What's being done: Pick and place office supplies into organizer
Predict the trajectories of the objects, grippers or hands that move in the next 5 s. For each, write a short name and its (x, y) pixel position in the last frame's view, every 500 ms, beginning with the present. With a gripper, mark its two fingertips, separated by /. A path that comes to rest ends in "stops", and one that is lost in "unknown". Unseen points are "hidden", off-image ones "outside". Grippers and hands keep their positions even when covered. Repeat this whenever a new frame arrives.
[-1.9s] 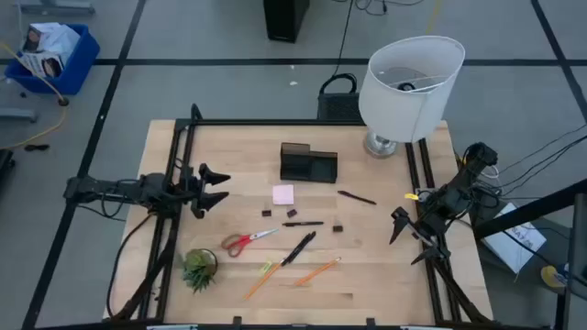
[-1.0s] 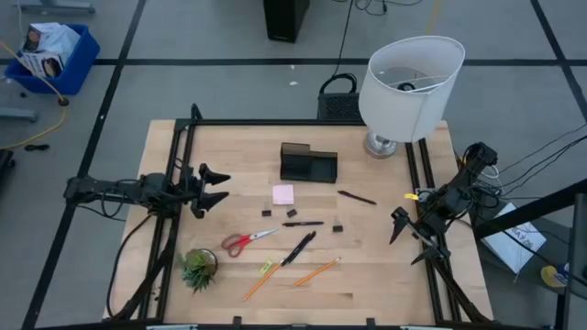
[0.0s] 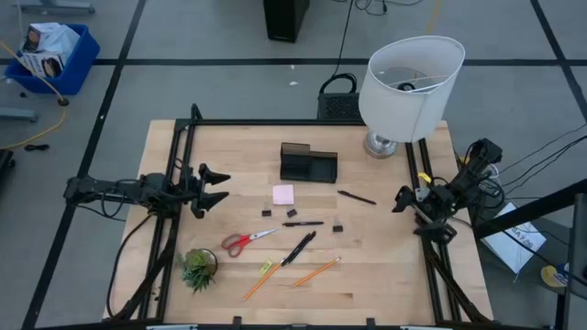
robot's right gripper: (407, 234)/(388, 214) (370, 228)/(366, 209) (356, 216)/(360, 201) (327, 234)/(333, 215) (321, 227)/(332, 212) (321, 226)/(330, 210) (342, 206)/(350, 188) (343, 198)/(351, 181) (344, 195)/(352, 180) (340, 195)/(346, 182) (338, 195)/(345, 183)

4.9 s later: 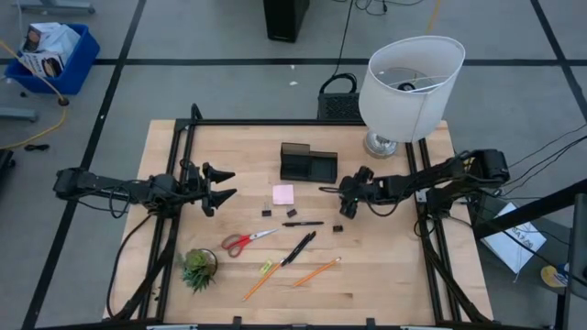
black pen with tapered tip: (357, 197) (357, 197) (357, 197) (356, 199) (353, 201) (345, 200) (331, 194) (326, 178) (321, 162) (307, 150) (300, 141)
robot's right gripper: (338, 195)/(345, 183) (338, 194)/(344, 184) (338, 195)/(341, 188) (339, 193)/(340, 190) (339, 193)/(340, 191) (331, 190)/(332, 188) (312, 184)/(313, 182) (312, 162)/(313, 160) (312, 148)/(313, 146) (295, 140)/(296, 137) (293, 125)/(295, 122)

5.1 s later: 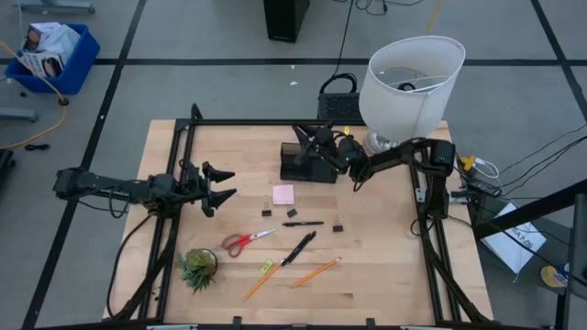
robot's right gripper: (294, 124)/(296, 122) (291, 129)/(293, 127) (291, 132)/(293, 129) (284, 148)/(288, 141) (276, 184)/(278, 176) (277, 212)/(278, 204) (285, 232)/(285, 225) (286, 231)/(286, 224) (285, 227)/(285, 220) (288, 226)/(288, 220) (290, 226)/(290, 220)

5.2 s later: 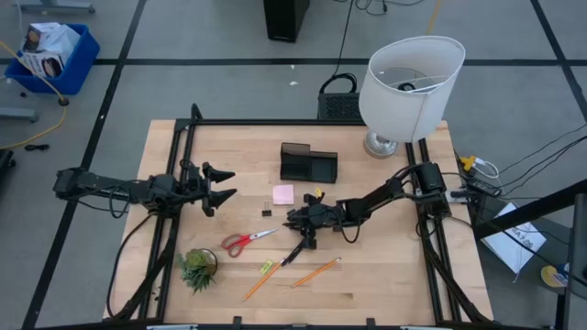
black pen with grip: (303, 224) (303, 224) (303, 224) (303, 224) (303, 224) (300, 223) (295, 215) (291, 193) (289, 166) (288, 142) (292, 137)
robot's right gripper: (289, 226)/(290, 220) (288, 228)/(288, 222) (292, 227)/(293, 222) (291, 225)/(291, 223) (286, 225)/(286, 223) (283, 223)/(283, 221) (278, 217)/(278, 215) (271, 191)/(272, 189) (278, 156)/(278, 154) (275, 131)/(276, 129) (279, 123)/(281, 121)

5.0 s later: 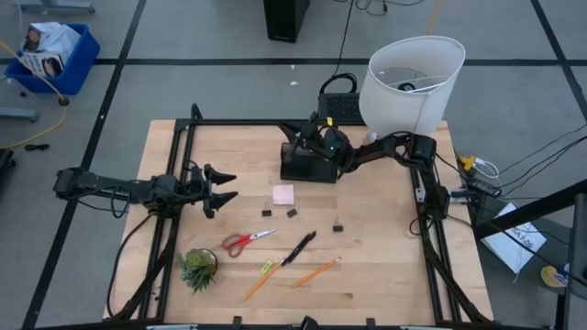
robot's right gripper: (279, 123)/(281, 121) (279, 124)/(280, 122) (278, 125)/(280, 123) (273, 136)/(278, 129) (272, 183)/(273, 175) (303, 236)/(302, 228) (321, 265)/(320, 259) (341, 256)/(344, 251) (332, 237)/(332, 237) stops

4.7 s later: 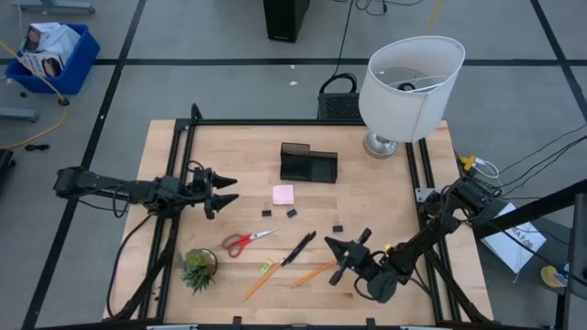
robot's right gripper: (326, 238)/(327, 238) (326, 243)/(326, 243) (322, 247)/(325, 241) (335, 234)/(342, 225) (329, 232)/(334, 227) (317, 247)/(320, 242) (336, 281)/(340, 280) (337, 254)/(340, 251) (351, 225)/(358, 222) (331, 215)/(338, 212) (325, 222)/(331, 220)

